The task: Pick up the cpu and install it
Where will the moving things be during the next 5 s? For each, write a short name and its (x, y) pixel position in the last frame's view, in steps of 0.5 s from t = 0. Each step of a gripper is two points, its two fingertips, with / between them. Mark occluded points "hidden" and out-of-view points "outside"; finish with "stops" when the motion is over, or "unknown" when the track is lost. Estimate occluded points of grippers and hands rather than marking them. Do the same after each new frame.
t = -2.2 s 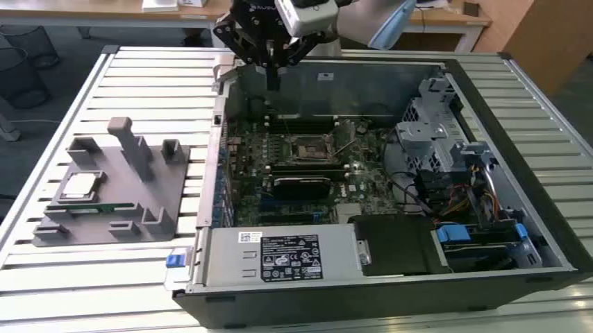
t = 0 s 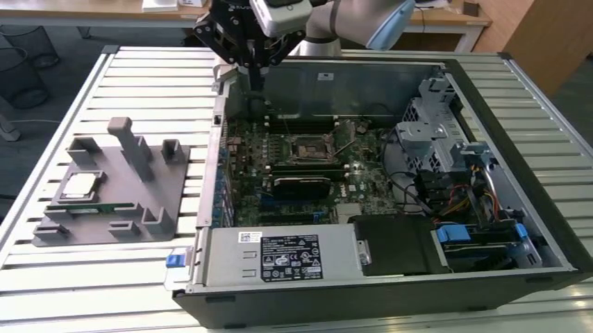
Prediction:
gripper: (258, 95)/(257, 95) (253, 95)/(253, 95) (249, 95)/(248, 95) (245, 95)/(245, 95) (242, 95)/(242, 95) (239, 96)/(239, 96) (238, 96)/(237, 96) (235, 96)/(235, 96) (233, 96)/(233, 96) (230, 96)/(230, 96) (228, 96)/(228, 96)

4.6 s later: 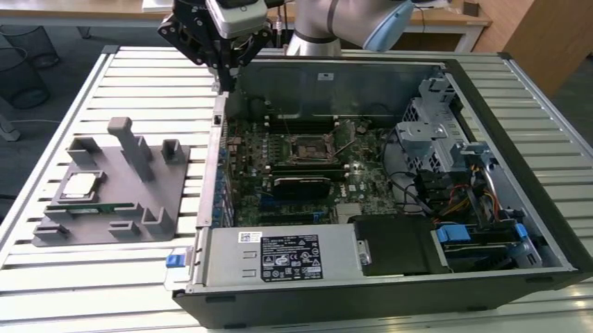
gripper: (230, 96)/(230, 96) (227, 96)/(227, 96) (225, 96)/(225, 96) (222, 97)/(222, 97) (219, 97)/(219, 97) (216, 97)/(216, 97) (213, 97)/(213, 97) (211, 97)/(211, 97) (208, 97)/(208, 97) (205, 97)/(205, 97) (203, 98)/(202, 98)

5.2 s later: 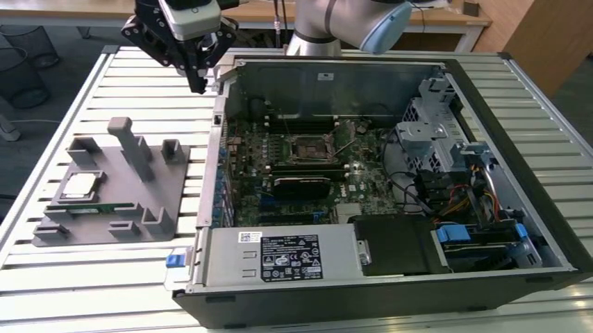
gripper: (201, 98)/(201, 98) (199, 98)/(199, 98) (196, 98)/(196, 98) (194, 98)/(193, 98) (190, 98)/(190, 98) (186, 98)/(186, 98) (181, 98)/(181, 98) (174, 98)/(173, 98) (165, 98)/(165, 98) (150, 98)/(150, 98) (134, 96)/(134, 96)

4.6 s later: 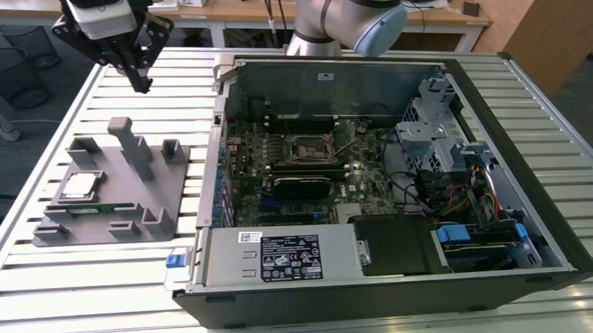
gripper: (147, 97)/(147, 97) (131, 95)/(131, 95) (116, 94)/(116, 94) (101, 95)/(100, 95) (89, 96)/(89, 96) (83, 98)/(83, 98) (79, 100)/(78, 100) (72, 100)/(71, 100) (60, 101)/(60, 101) (52, 102)/(51, 102) (43, 104)/(43, 104)

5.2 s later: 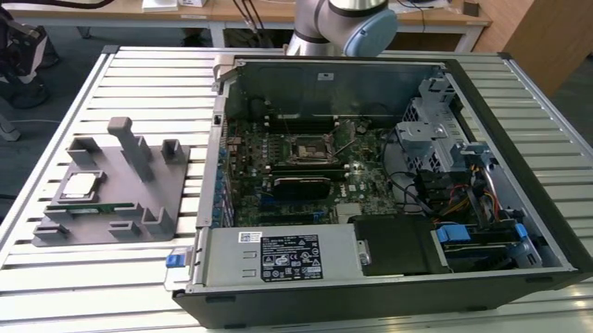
gripper: (42, 105)/(41, 105) (38, 107)/(38, 107) (35, 109)/(35, 109) (35, 110)/(35, 110) (35, 110)/(35, 110) (36, 111)/(35, 111) (37, 114)/(36, 114) (44, 119)/(33, 119) (52, 121)/(26, 121) (58, 126)/(19, 125) (60, 132)/(21, 132)

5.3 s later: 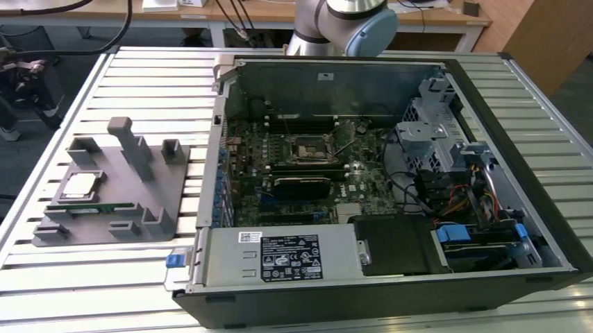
gripper: (61, 134)/(22, 133) (65, 136)/(26, 135) (67, 138)/(28, 138) (68, 140)/(30, 141) (70, 142)/(32, 144) (73, 145)/(35, 146) (75, 149)/(38, 150) (77, 153)/(41, 154) (79, 158)/(42, 160) (81, 162)/(45, 164) (81, 164)/(45, 166)

